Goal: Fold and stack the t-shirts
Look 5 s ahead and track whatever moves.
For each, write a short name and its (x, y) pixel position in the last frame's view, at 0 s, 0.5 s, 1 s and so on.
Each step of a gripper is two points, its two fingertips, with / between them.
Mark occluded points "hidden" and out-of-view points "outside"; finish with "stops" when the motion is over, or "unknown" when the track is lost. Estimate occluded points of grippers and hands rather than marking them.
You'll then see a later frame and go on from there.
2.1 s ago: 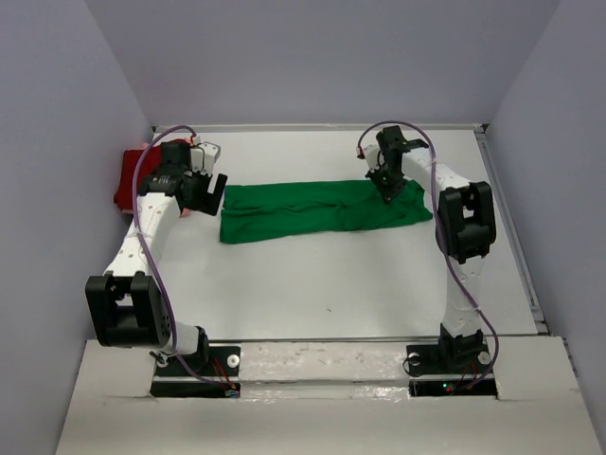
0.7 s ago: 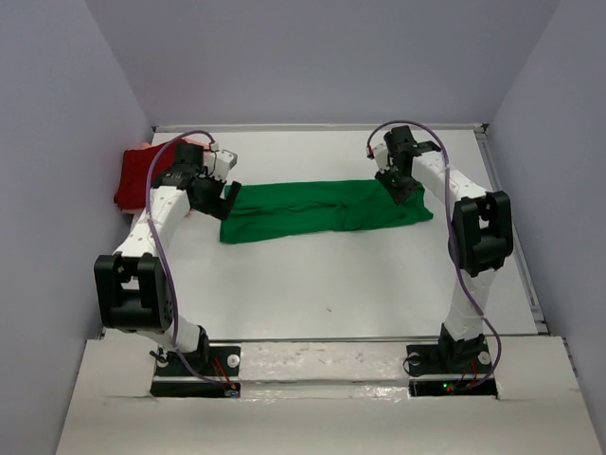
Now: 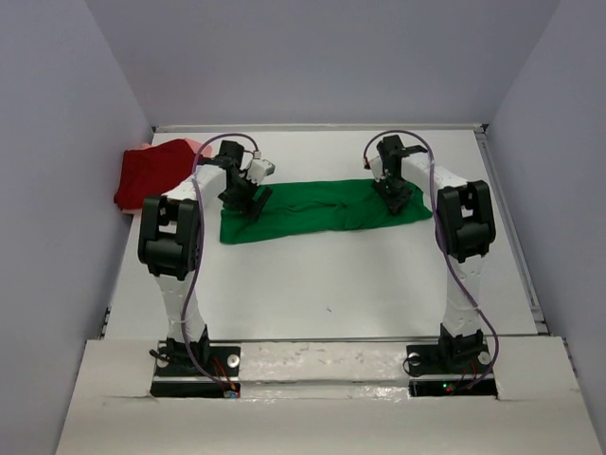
green t-shirt: (320, 209) (319, 208) (314, 211) (313, 220) (318, 234) stops
robot's left gripper: (239, 206)/(258, 220) (242, 218)/(252, 225) (244, 230)/(253, 237) (262, 262)/(267, 268) (293, 290)/(295, 296) (311, 298)/(313, 304) (317, 259)/(321, 278) (237, 199)/(259, 218) (178, 204)/(208, 213) (169, 207)/(201, 217) (162, 214)/(195, 222)
robot's right gripper: (395, 213)/(398, 211) (394, 211)/(397, 209) (383, 196)/(387, 194) (371, 186)/(375, 183) (361, 183)/(369, 177) (345, 180)/(353, 173) (353, 167)/(365, 156) (364, 159)/(364, 159) (341, 189)/(341, 189) (343, 191)/(343, 191) (339, 184)/(339, 184)

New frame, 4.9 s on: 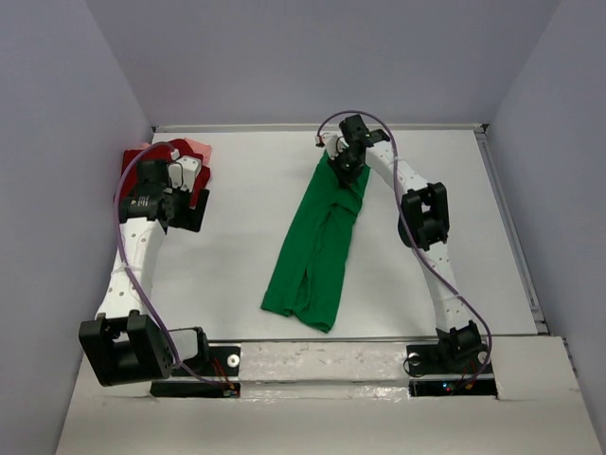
green t-shirt: (318, 239) (317, 233) (317, 232) (317, 232) (317, 232) (316, 231) (317, 225) (323, 211) (325, 207) stops
robot's left gripper: (163, 212)/(196, 222) (155, 219)/(189, 225) (144, 222)/(179, 226) (148, 218)/(183, 222) (155, 219)/(189, 224) (157, 218)/(191, 223) (156, 219)/(190, 224) (157, 220)/(191, 224) (164, 216)/(196, 221) (175, 213)/(206, 219) (188, 213)/(216, 223)
robot's right gripper: (340, 187)/(340, 187) (327, 166)/(327, 166) (323, 159)/(324, 158) (337, 147)/(346, 136) (348, 173)/(348, 173) (349, 182)/(349, 182) (340, 172)/(340, 172) (346, 156)/(346, 156) (354, 140)/(354, 140) (344, 230)/(344, 230) (342, 241)/(342, 241)

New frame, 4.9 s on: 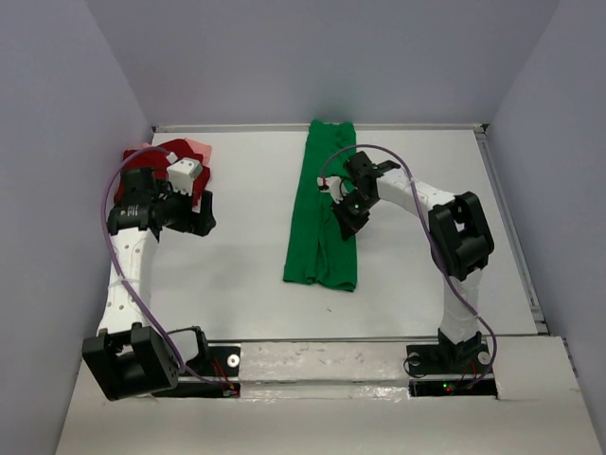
robot's left gripper: (186, 213)/(215, 222) (198, 214)/(225, 225) (204, 215)/(231, 227) (209, 216)/(235, 229) (221, 214)/(245, 228) (257, 235)/(268, 244) (281, 256)/(287, 262) (290, 272)/(297, 278) (300, 287)/(305, 289) (304, 286)/(308, 286) (301, 279)/(307, 279)
robot's right gripper: (342, 239)/(342, 239) (343, 248)/(343, 248) (345, 243)/(345, 243) (353, 235)/(353, 235) (351, 234)/(356, 228) (372, 251)/(381, 240) (380, 264)/(390, 255) (372, 269)/(380, 262) stops

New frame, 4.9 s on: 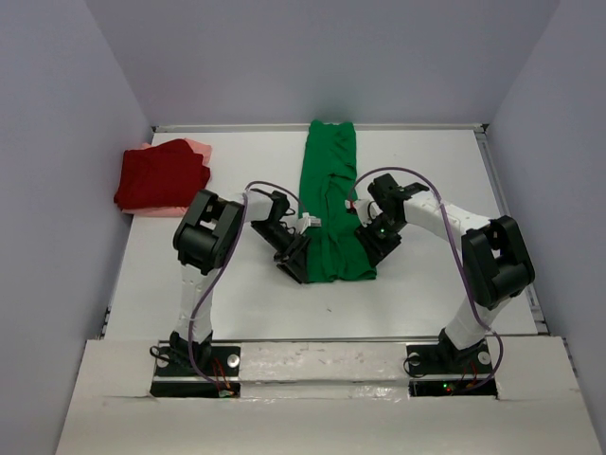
green t-shirt: (333, 205) (333, 205) (334, 205) (334, 205) (334, 205) (334, 204) (333, 199) (333, 192) (330, 185) (328, 180) (328, 176)
robot's left gripper: (302, 281)/(307, 281) (302, 279)/(307, 278) (308, 282)/(313, 282) (311, 282)/(311, 282) (309, 279)/(309, 279) (307, 273)/(307, 273) (308, 260)/(308, 260) (307, 254)/(307, 254) (301, 209)/(301, 209) (301, 208)/(301, 208) (298, 183)/(298, 183)
robot's right gripper: (371, 266)/(378, 260) (371, 266)/(378, 260) (371, 266)/(378, 260) (372, 273)/(379, 267) (368, 280)/(376, 273) (372, 278)/(372, 278) (373, 262)/(373, 262) (367, 241)/(367, 241) (366, 229)/(366, 229) (365, 209)/(365, 209) (363, 190)/(363, 190)

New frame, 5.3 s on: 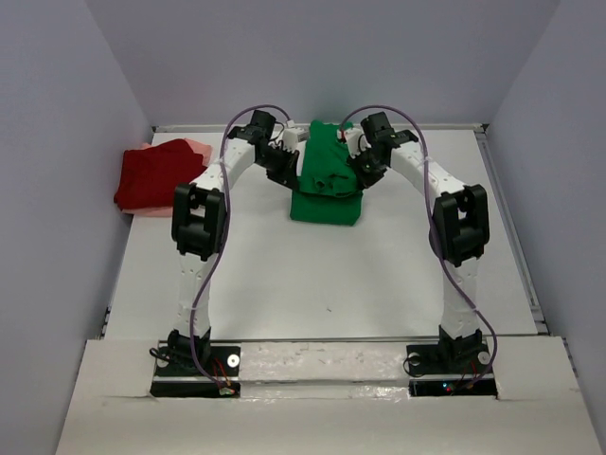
robot's left gripper: (298, 189)/(298, 189) (298, 199)/(298, 199) (293, 177)/(303, 182) (257, 132)/(275, 141) (193, 199)/(214, 206) (181, 201)/(204, 207) (178, 201)/(201, 207) (178, 204)/(202, 211) stops
robot's right gripper: (361, 187)/(361, 187) (360, 190)/(360, 190) (352, 191)/(367, 179) (353, 165)/(374, 146) (338, 204)/(351, 179) (339, 196)/(351, 171) (330, 193)/(341, 168) (330, 183)/(341, 158) (334, 143)/(347, 119) (325, 150)/(339, 124) (312, 174)/(325, 147)

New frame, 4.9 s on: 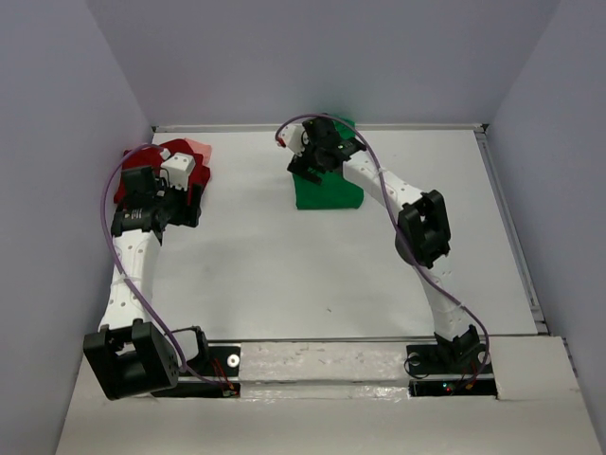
green t-shirt: (329, 165) (329, 165) (329, 165) (329, 165) (329, 165) (329, 165) (329, 165) (329, 165) (329, 166) (326, 167) (328, 180)
robot's left gripper: (175, 205)/(200, 211) (175, 205)/(200, 212) (174, 205)/(200, 212) (174, 208)/(200, 214) (174, 207)/(200, 213) (182, 207)/(208, 215) (203, 208)/(226, 215) (195, 209)/(220, 217) stops
robot's right gripper: (313, 172)/(326, 146) (310, 184)/(321, 158) (306, 180)/(318, 155) (308, 174)/(319, 150) (310, 153)/(323, 128) (323, 151)/(337, 126) (357, 139)/(357, 139) (334, 145)/(334, 145) (329, 173)/(329, 173) (325, 183)/(325, 183) (328, 200)/(328, 200)

